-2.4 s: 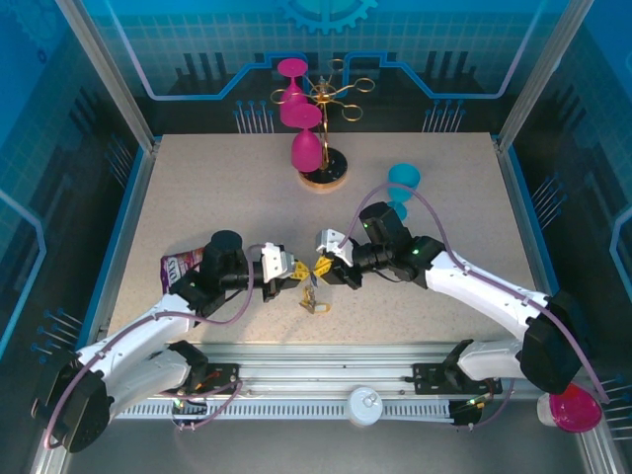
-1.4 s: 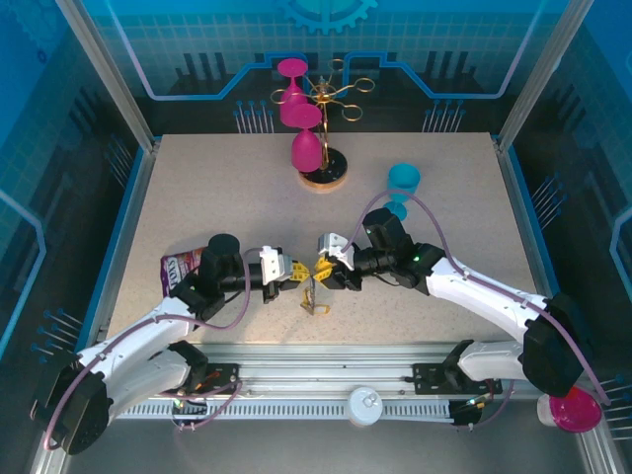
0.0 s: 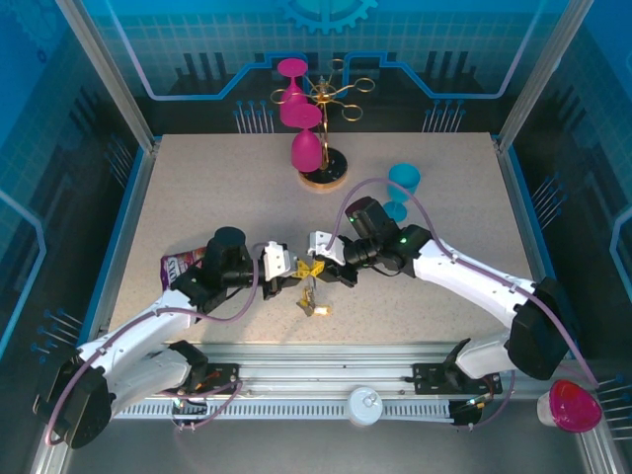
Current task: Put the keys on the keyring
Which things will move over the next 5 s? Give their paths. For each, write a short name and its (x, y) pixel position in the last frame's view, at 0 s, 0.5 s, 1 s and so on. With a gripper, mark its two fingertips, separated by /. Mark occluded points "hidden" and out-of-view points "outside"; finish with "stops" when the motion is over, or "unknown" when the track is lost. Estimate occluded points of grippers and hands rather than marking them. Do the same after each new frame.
robot's right gripper: (313, 274)/(313, 272) (318, 275)/(318, 269) (314, 273)/(314, 273) (316, 276)/(317, 267) (313, 267)/(313, 264) (316, 269)/(316, 268) (316, 265)/(316, 264) (312, 271)/(312, 270) (319, 269)/(319, 262) (317, 269)/(318, 258) (315, 265)/(315, 265)

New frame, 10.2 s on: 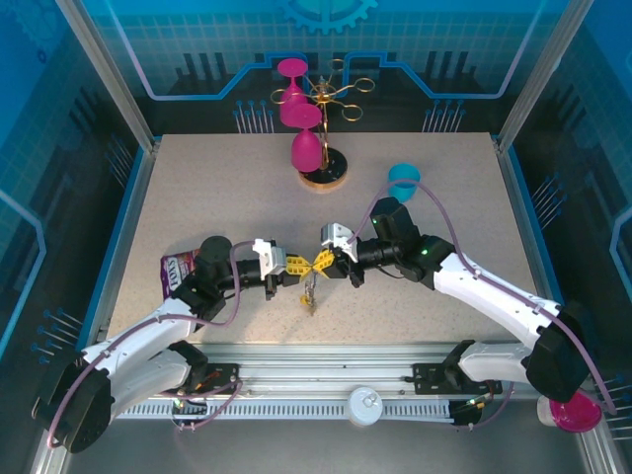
robot's right gripper: (316, 267)/(316, 267) (315, 270)/(315, 269) (315, 273)/(315, 272) (324, 275)/(325, 262) (316, 280)/(317, 268) (313, 277)/(315, 270) (312, 275)/(315, 264) (315, 269)/(318, 260) (312, 265)/(312, 263) (316, 264)/(316, 263) (324, 261)/(324, 260)

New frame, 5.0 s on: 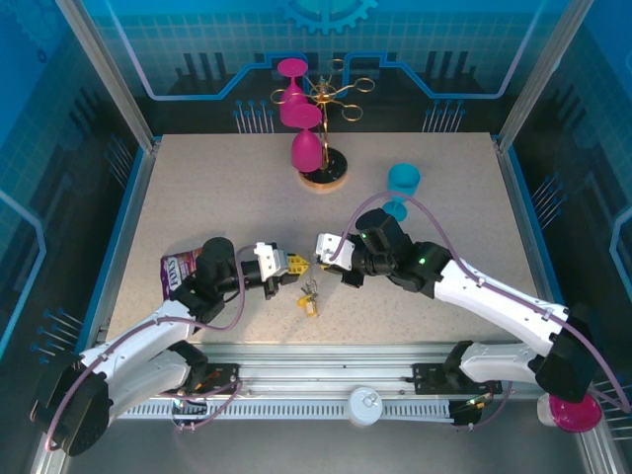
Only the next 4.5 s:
metal keyring holder with yellow-tagged keys: (309, 282) (311, 277) (311, 270) (281, 256) (270, 254) (283, 261) (296, 269) (301, 273) stops
robot's left gripper: (308, 265)/(308, 265) (309, 263)/(309, 264) (293, 234)/(309, 271) (226, 198)/(265, 217) (196, 200)/(238, 206) (195, 201)/(237, 206) (196, 202)/(237, 207) (198, 205)/(238, 209) (189, 214)/(227, 209) (204, 228)/(238, 227)
robot's right gripper: (324, 261)/(324, 260) (318, 256)/(318, 255) (314, 241)/(314, 240) (285, 231)/(285, 230) (273, 245)/(273, 245) (325, 273)/(325, 273) (354, 275)/(354, 271) (366, 263)/(370, 253) (402, 231)/(419, 225) (407, 228)/(425, 222)

